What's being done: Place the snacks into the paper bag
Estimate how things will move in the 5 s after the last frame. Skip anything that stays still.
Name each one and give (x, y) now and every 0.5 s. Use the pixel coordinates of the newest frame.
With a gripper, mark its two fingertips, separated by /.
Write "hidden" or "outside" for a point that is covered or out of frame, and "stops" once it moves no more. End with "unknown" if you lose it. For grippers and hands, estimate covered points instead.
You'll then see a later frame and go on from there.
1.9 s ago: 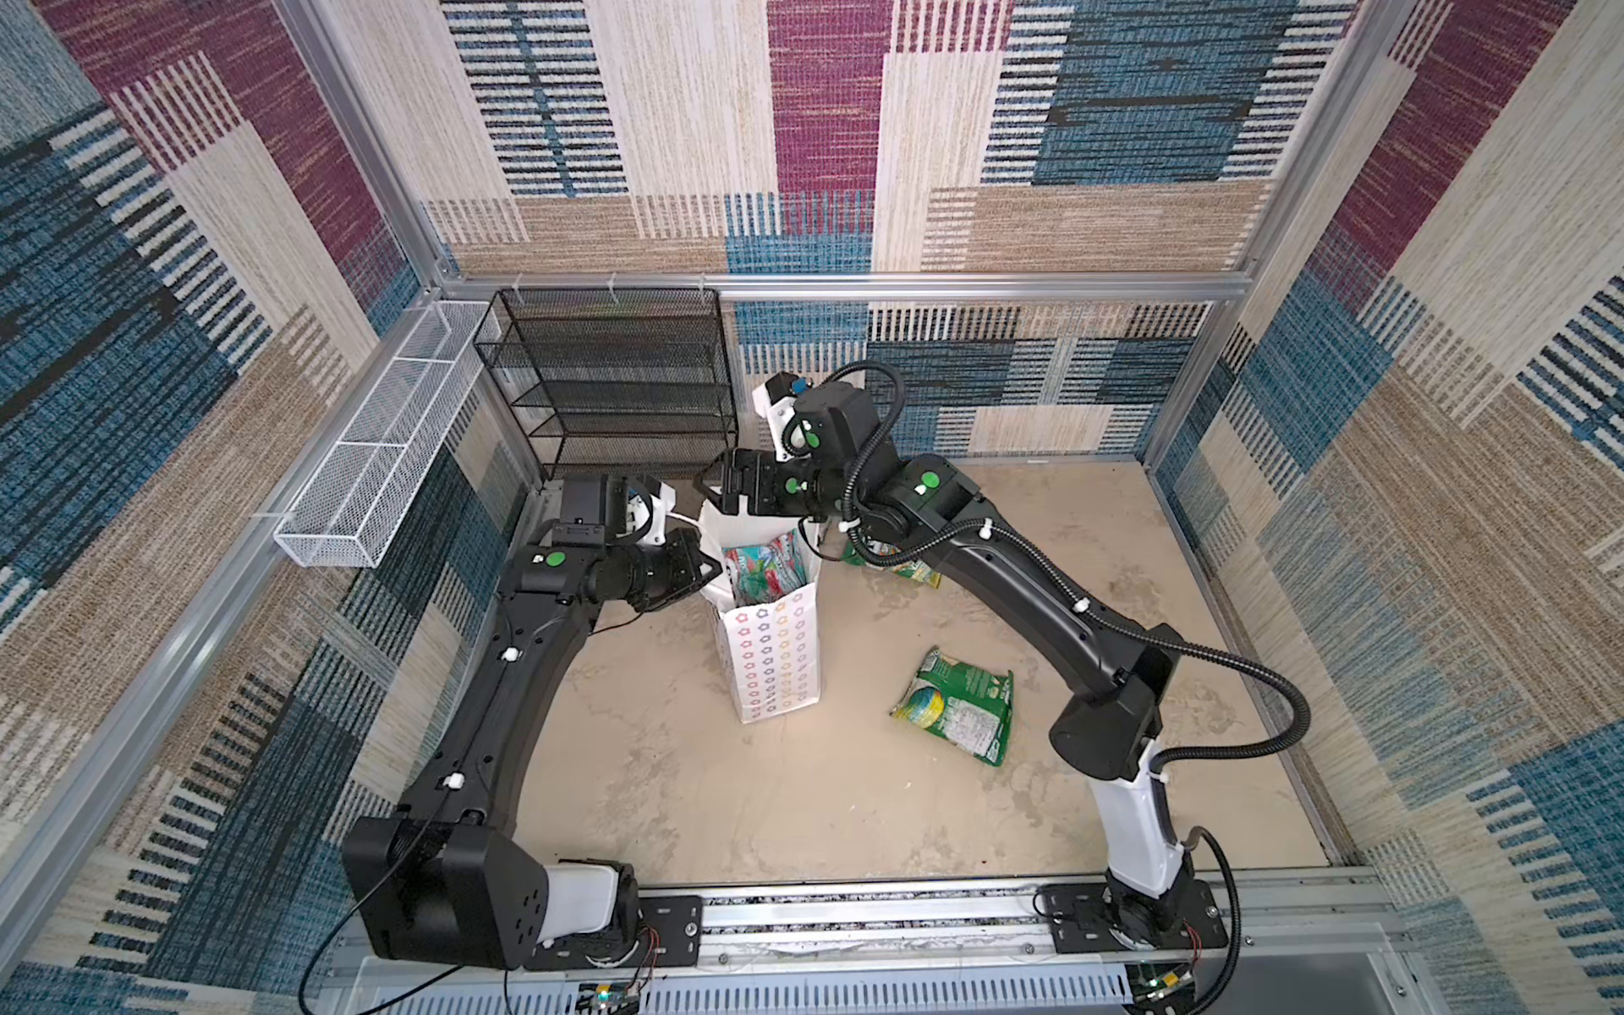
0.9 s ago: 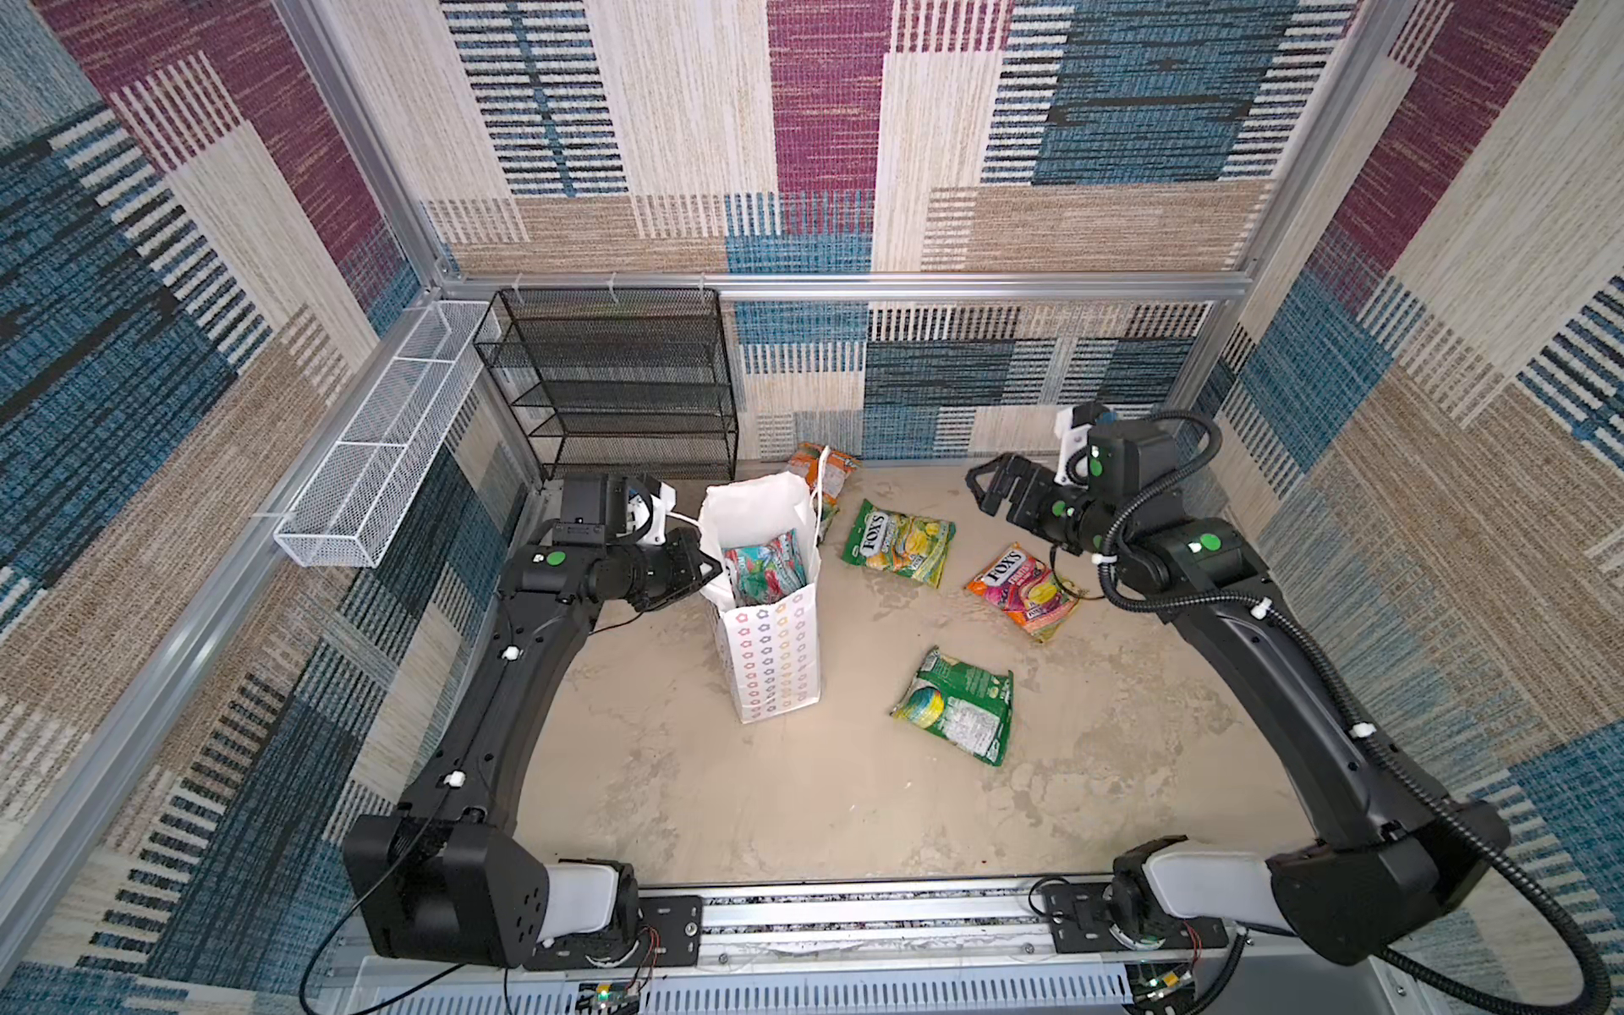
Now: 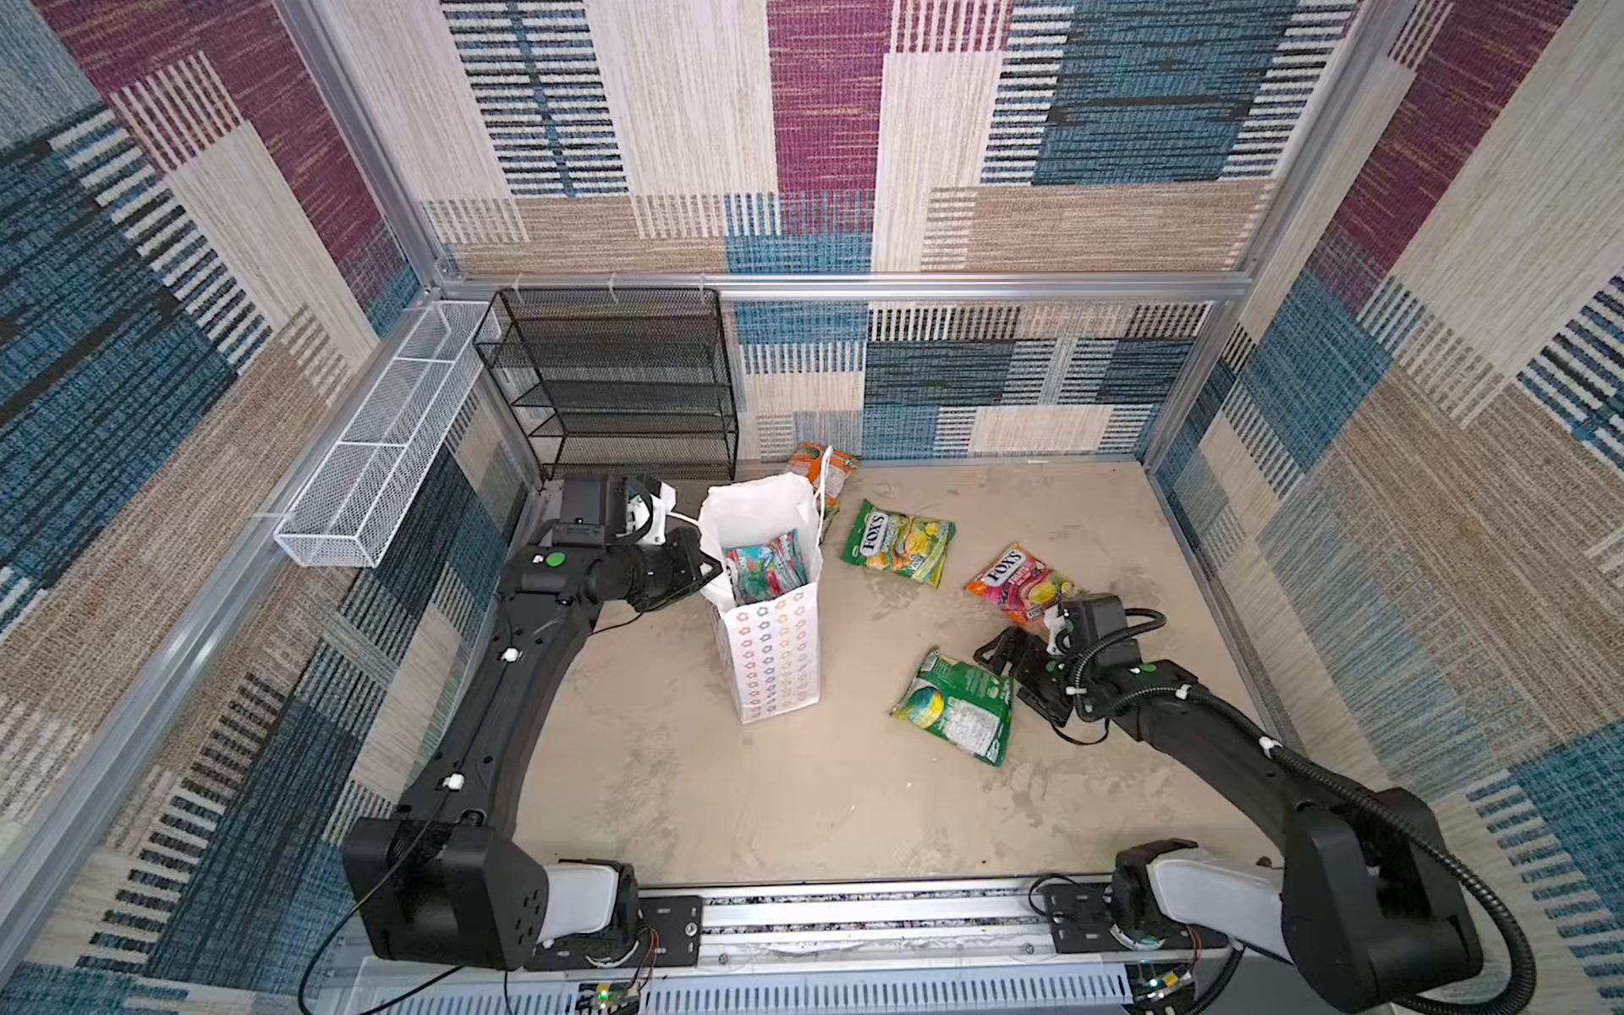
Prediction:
green and white snack packet: (957, 705) (957, 705) (944, 703) (954, 654) (938, 485) (845, 377) (761, 458) (763, 539) (765, 577) (759, 585) (754, 586)
robot's right gripper: (976, 656)/(1016, 693) (972, 687)/(1003, 714) (973, 696)/(983, 705) (972, 649)/(973, 650) (989, 502)/(990, 503) (855, 324)/(856, 325) (765, 464)/(766, 464) (769, 530)/(771, 530) (742, 494)/(776, 490) (912, 442)/(976, 455) (1034, 532)/(1080, 572)

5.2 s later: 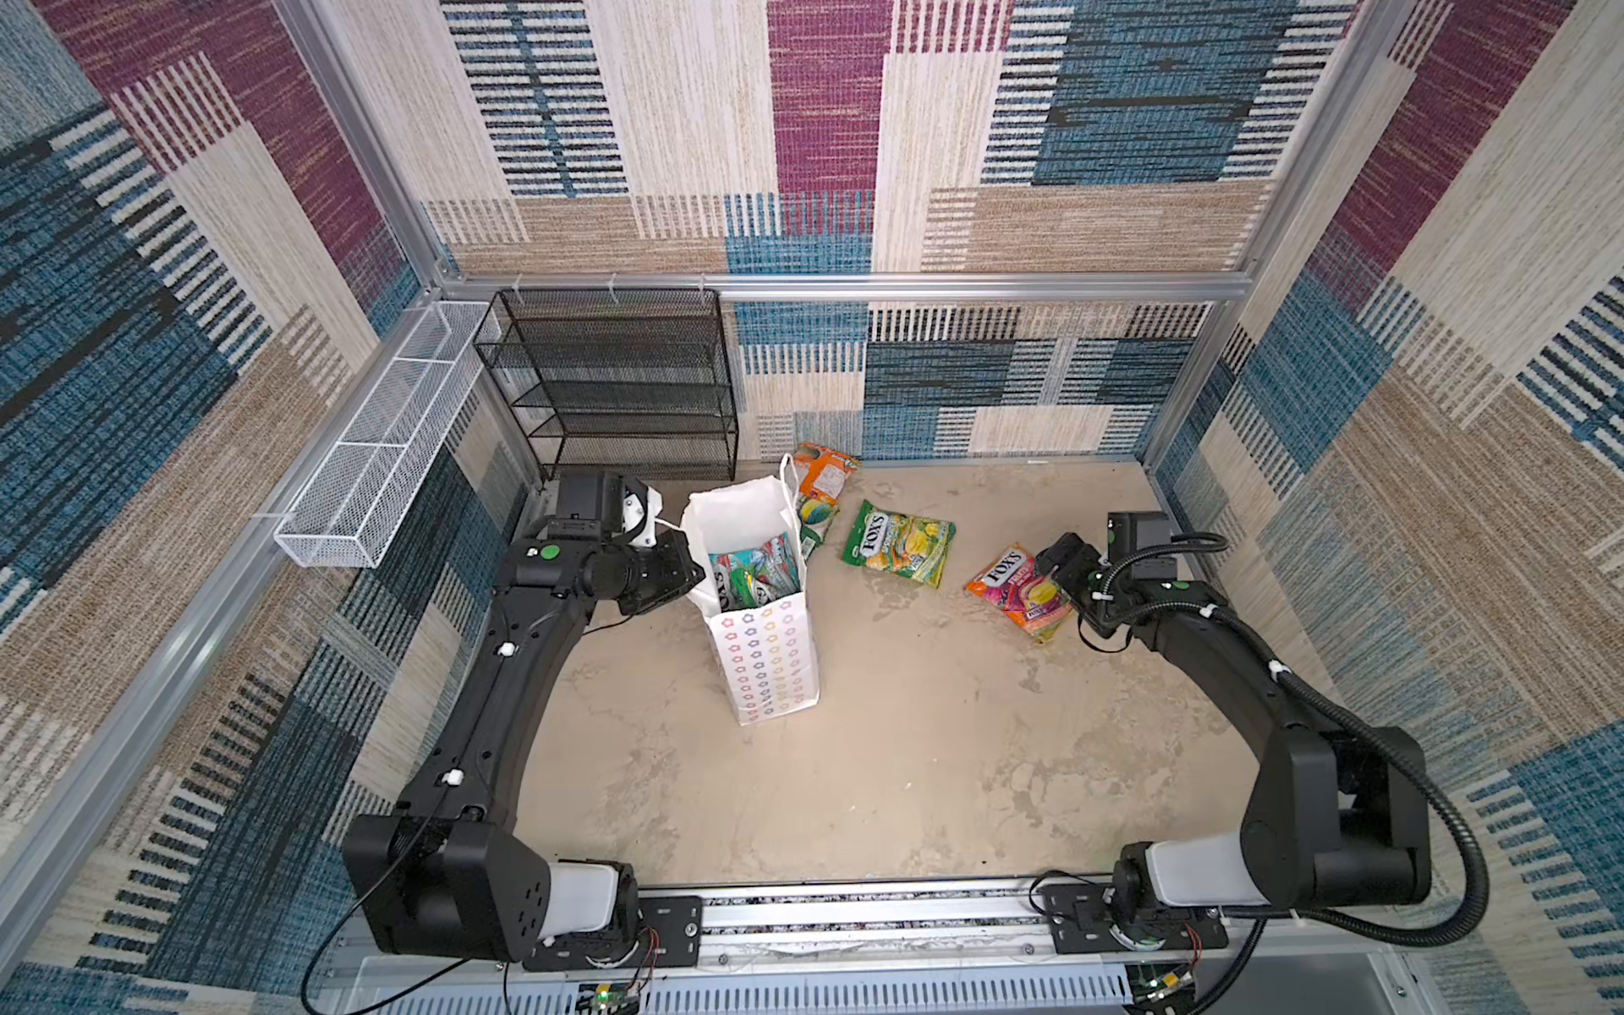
pink and orange Fox's packet: (1025, 591) (1024, 591) (1018, 585) (1022, 569) (1046, 533) (1017, 462) (885, 391) (782, 429) (755, 515) (761, 550) (760, 569)
robot's right gripper: (1039, 557)/(1080, 600) (1042, 603)/(1076, 643) (1037, 593)/(1056, 616) (1048, 590)/(1050, 593) (1071, 524)/(1074, 527) (1051, 459)/(1054, 461) (917, 379)/(921, 380) (775, 429)/(779, 428) (773, 518)/(778, 517) (769, 533)/(774, 532) (738, 553)/(759, 549)

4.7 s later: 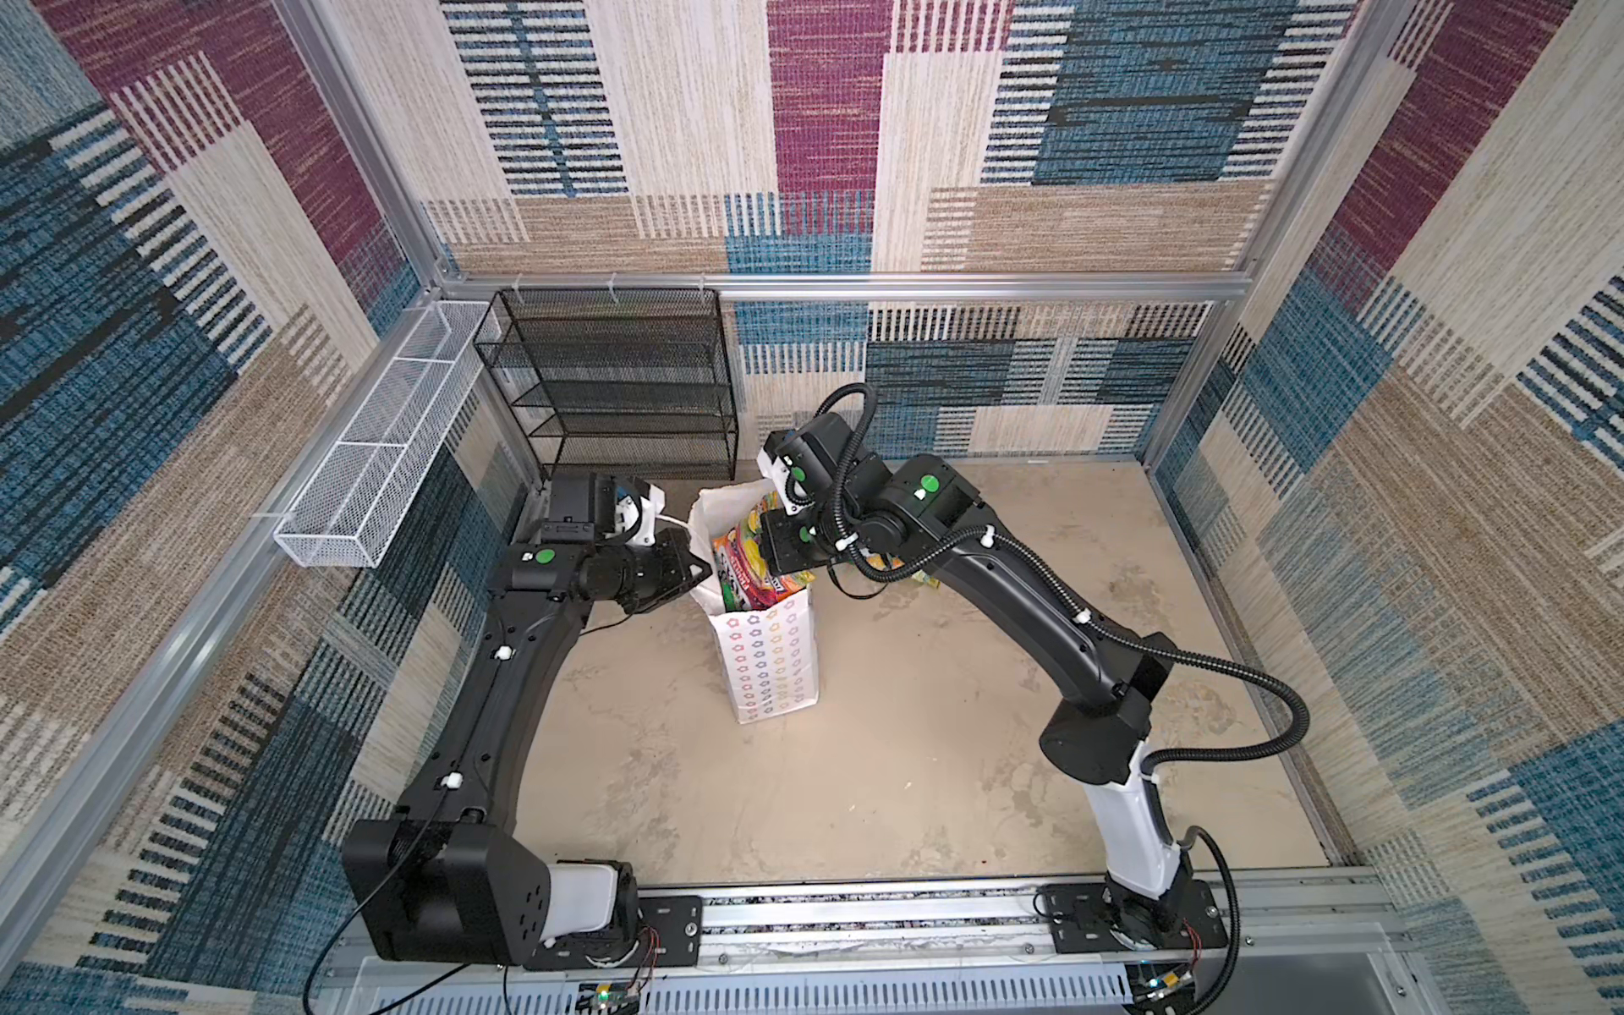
pink and orange Fox's packet: (761, 558) (759, 576) (764, 579) (761, 583) (757, 588) (753, 591) (749, 594) (744, 606) (743, 622) stops
robot's left gripper: (708, 570)/(710, 569) (708, 570)/(710, 569) (707, 570)/(709, 569) (690, 568)/(712, 557) (656, 542)/(686, 528) (674, 513)/(675, 511) (709, 494)/(711, 493) (695, 520)/(697, 520) (679, 545)/(681, 544) (668, 546)/(670, 546) (669, 557)/(671, 557)
robot's right gripper: (762, 551)/(767, 550) (733, 543)/(757, 538) (752, 481)/(804, 472) (799, 499)/(830, 495) (799, 492)/(801, 491) (805, 491)/(806, 491) (801, 472)/(802, 472) (774, 500)/(776, 499) (753, 512)/(792, 500) (863, 442)/(926, 441) (944, 514)/(991, 535)

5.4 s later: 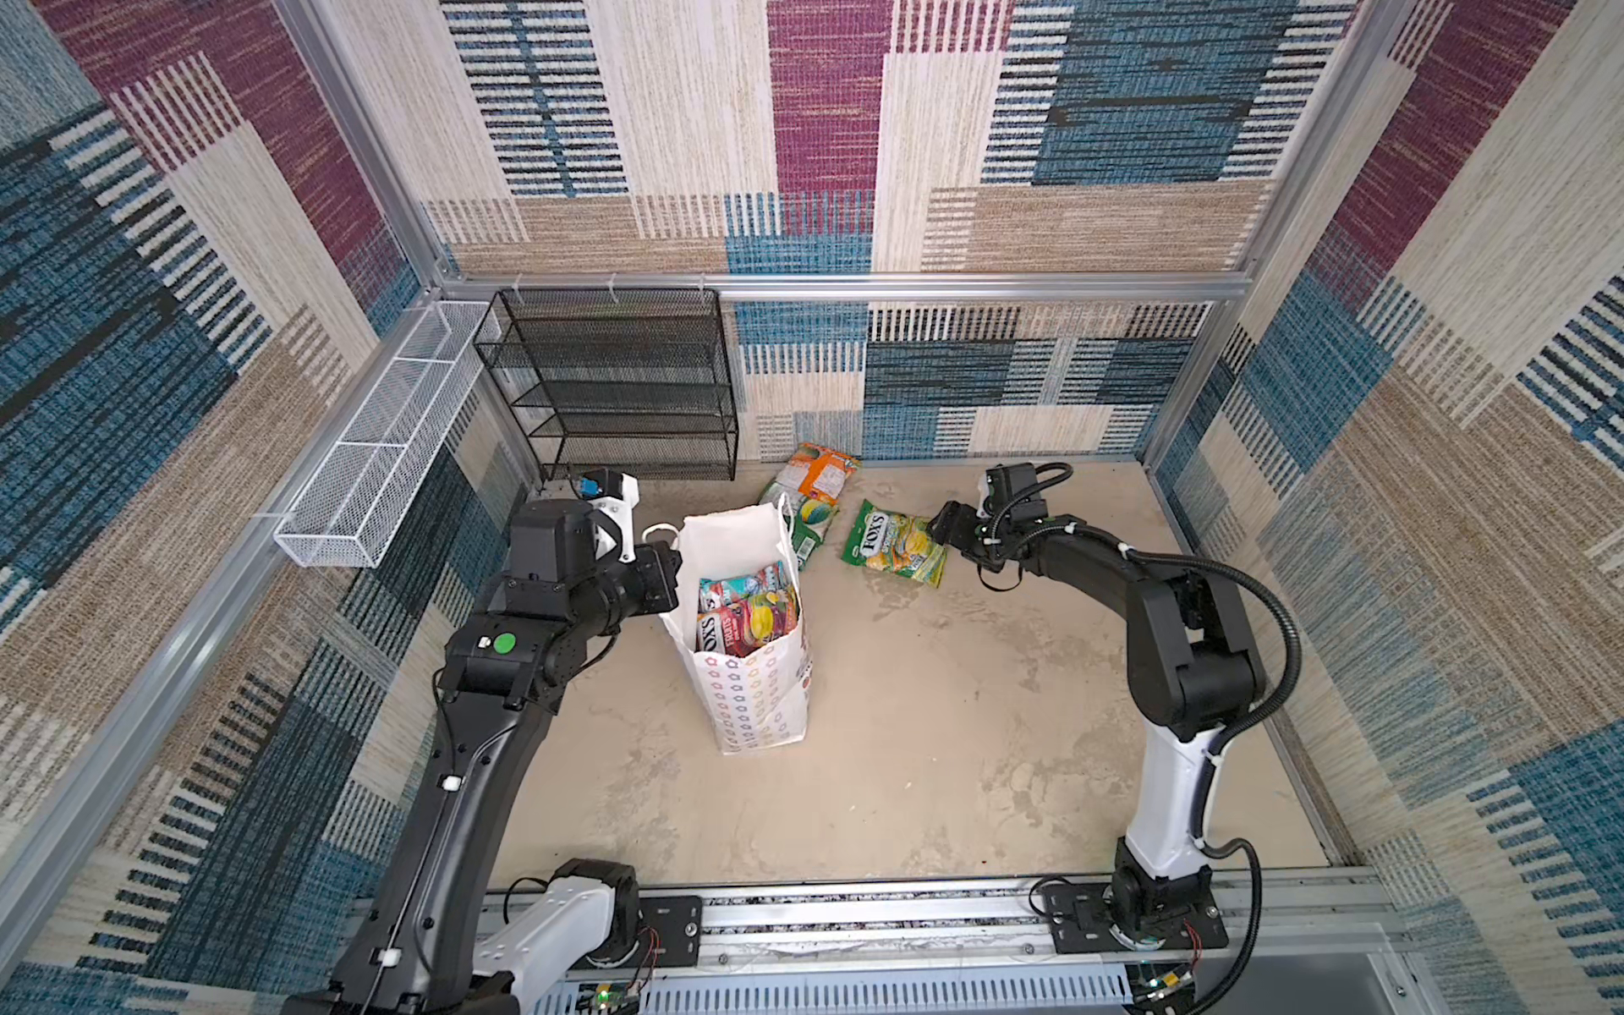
green and yellow Fox's packet: (898, 543) (897, 544) (898, 543) (909, 483) (839, 412) (742, 427) (733, 504) (740, 556) (738, 581) (737, 603) (743, 609)
robot's right gripper: (930, 526)/(966, 546) (921, 540)/(942, 552) (930, 536)/(933, 538) (951, 472)/(953, 474) (887, 375)/(890, 375) (755, 412)/(760, 411) (759, 483)/(764, 482) (749, 532)/(754, 531) (737, 555)/(742, 554) (729, 569)/(748, 565) (720, 522)/(743, 517)

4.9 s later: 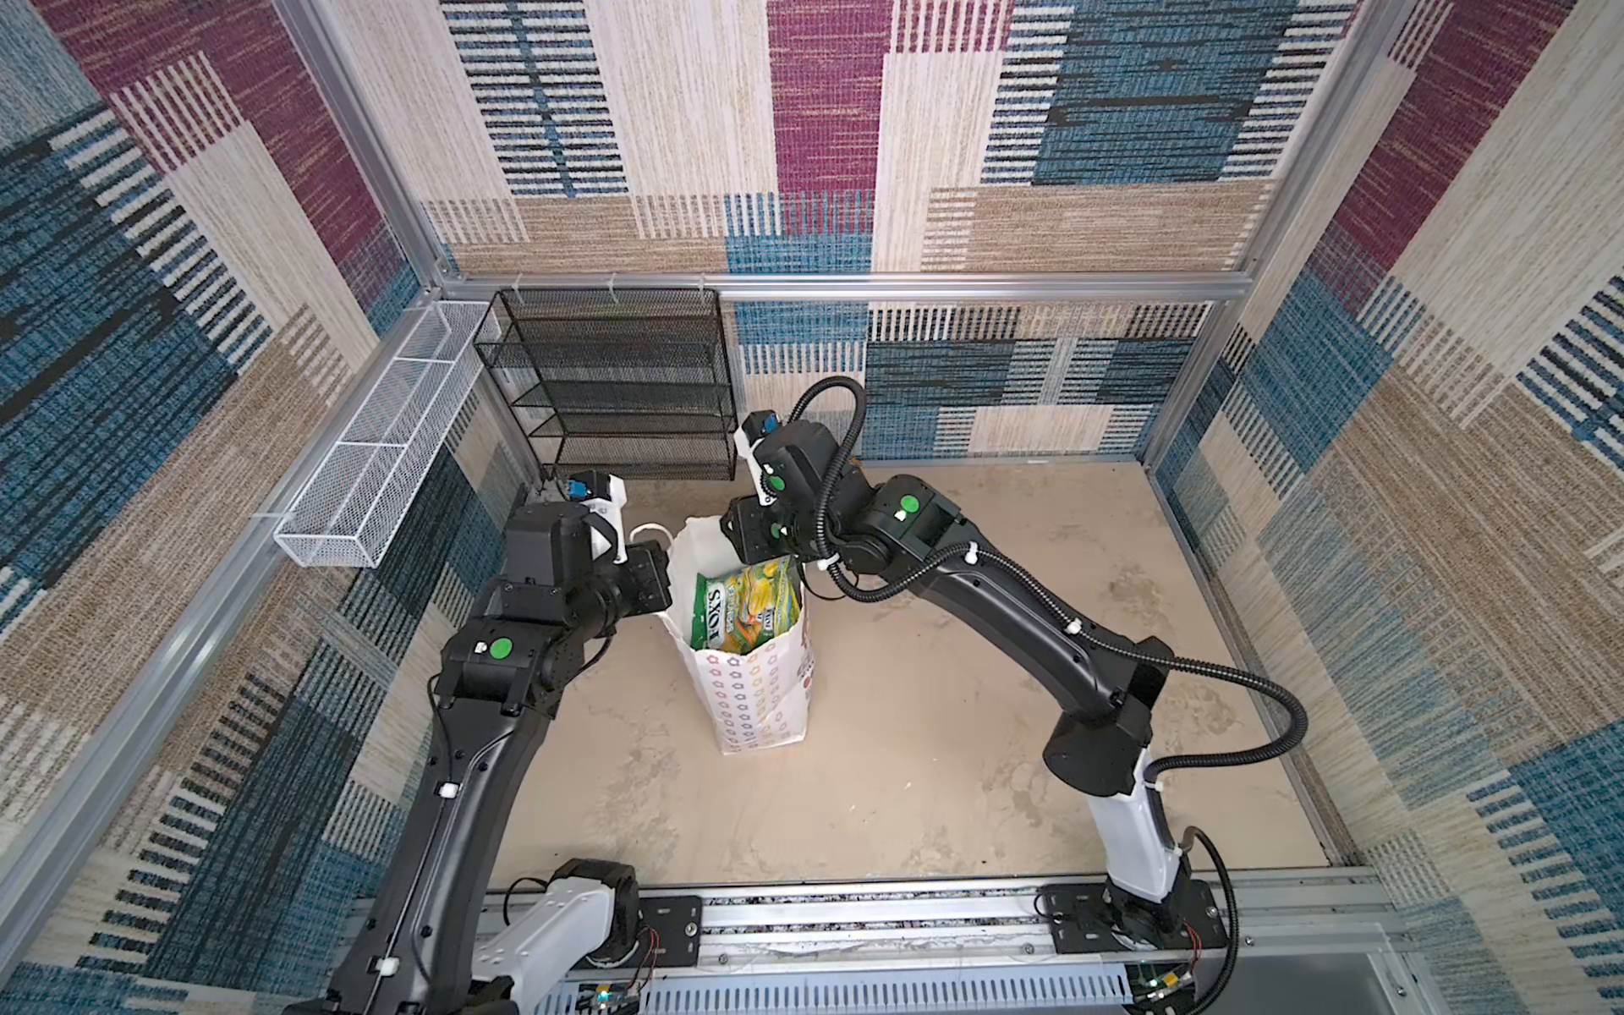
green and white snack packet: hidden hidden (799, 525) (799, 525) (799, 525) (796, 525) (794, 525) (794, 525) (803, 521) (817, 500) (845, 441)
robot's left gripper: (664, 557)/(666, 556) (665, 557)/(667, 557) (653, 556)/(655, 556) (620, 560)/(622, 559) (594, 568)/(597, 568) (586, 571)/(588, 570) (592, 566)/(594, 566) stops
robot's right gripper: (722, 526)/(748, 519) (686, 510)/(730, 494) (783, 412)/(845, 399) (857, 471)/(907, 481) (826, 498)/(863, 509) (818, 510)/(849, 522) (809, 513)/(830, 524) (810, 516)/(817, 522) (817, 507)/(819, 509) (834, 476)/(836, 478) (867, 423)/(869, 424)

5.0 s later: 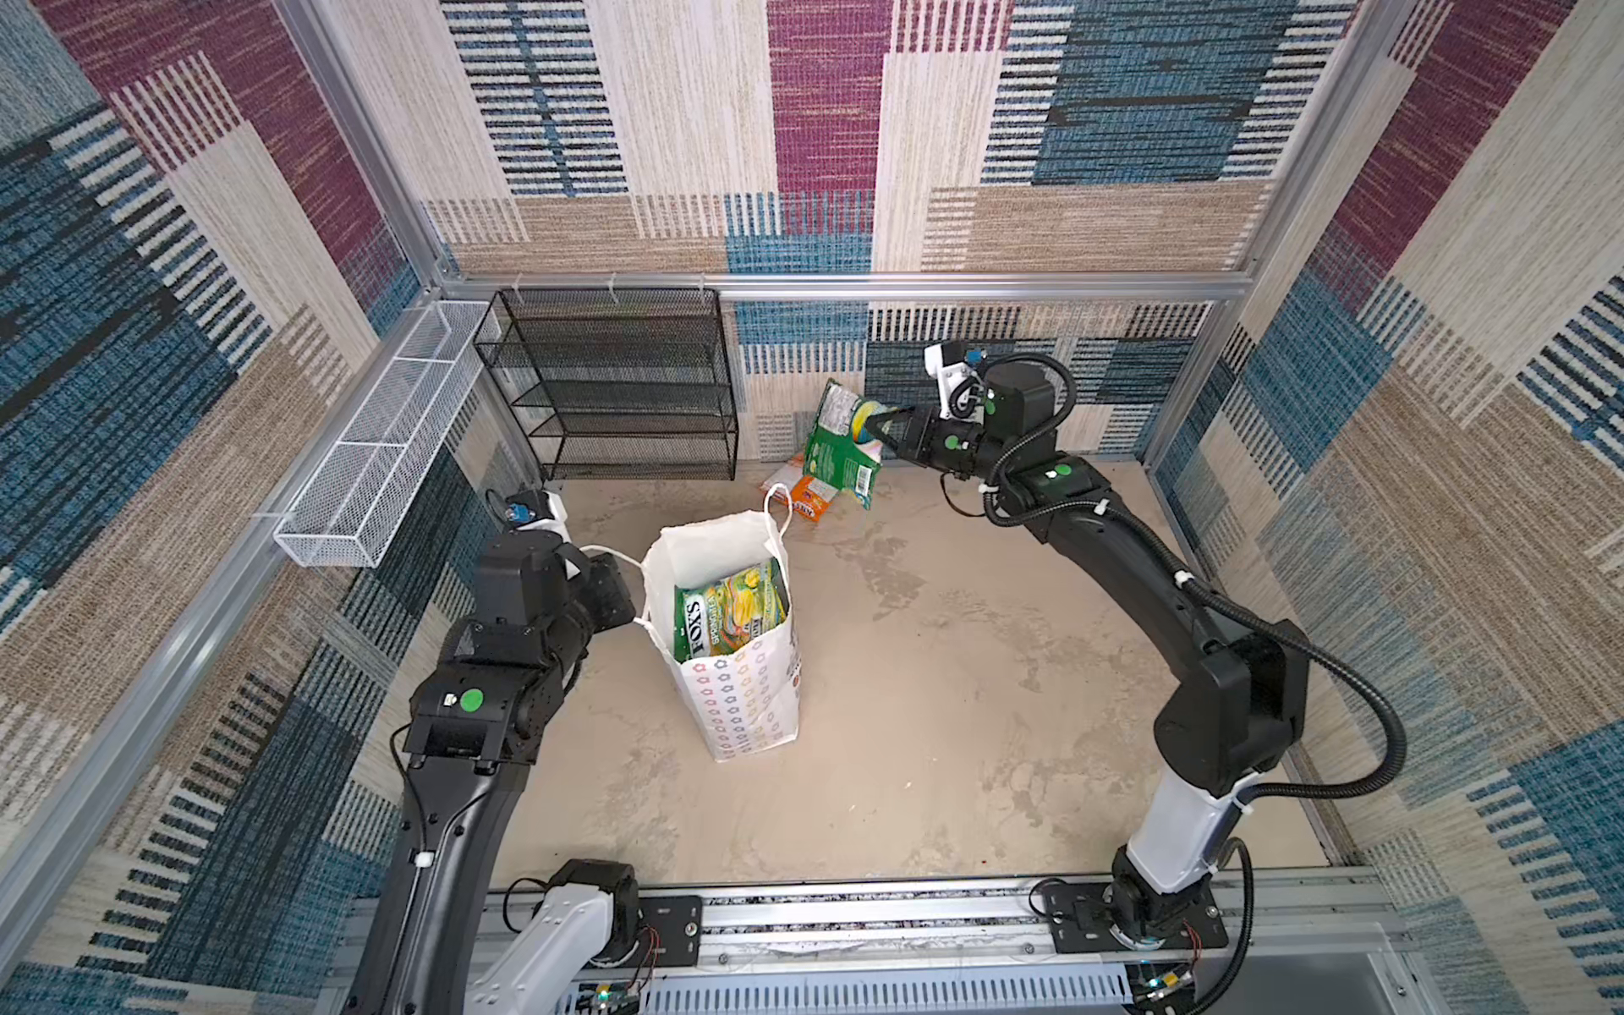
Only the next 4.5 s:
green and white snack packet: (845, 442) (802, 401) (719, 458) (704, 521) (710, 563) (716, 595) (723, 610) stops
robot's right gripper: (867, 423)/(869, 424) (831, 383)/(834, 383) (734, 442)/(737, 441) (721, 502)/(724, 501) (730, 540)/(733, 539) (721, 569)/(723, 568) (728, 581)/(736, 578) (738, 548)/(759, 540) (735, 507)/(777, 485) (835, 425)/(889, 421)

